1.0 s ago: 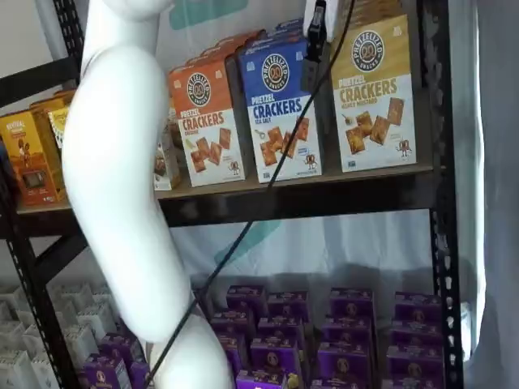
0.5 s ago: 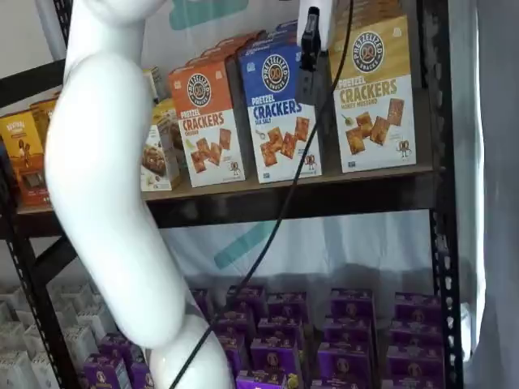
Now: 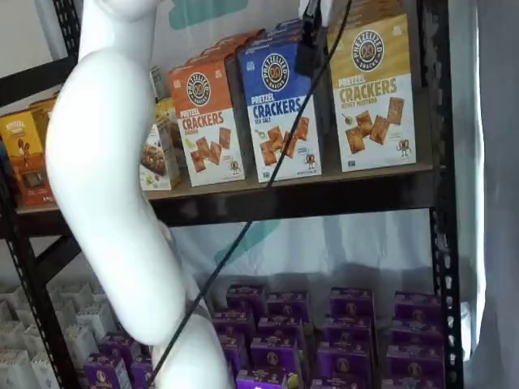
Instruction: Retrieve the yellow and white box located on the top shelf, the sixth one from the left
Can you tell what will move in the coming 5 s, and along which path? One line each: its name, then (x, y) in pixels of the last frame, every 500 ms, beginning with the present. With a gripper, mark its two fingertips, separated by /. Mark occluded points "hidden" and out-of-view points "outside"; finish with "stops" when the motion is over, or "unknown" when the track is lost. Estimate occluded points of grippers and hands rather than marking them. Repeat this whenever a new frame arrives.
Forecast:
yellow and white cracker box: (372, 95) (372, 95) (372, 95) (372, 95) (372, 95) (372, 95) (372, 95) (372, 96) (371, 97) (368, 97) (360, 104)
gripper: (304, 70)/(315, 44) (313, 49)/(325, 10) (329, 38)/outside (338, 44)/(345, 7) (345, 47)/(350, 13) (348, 49)/(352, 20) (354, 49)/(357, 25) (356, 58)/(358, 37) (355, 59)/(357, 41) (353, 58)/(355, 42) (348, 53)/(351, 36)

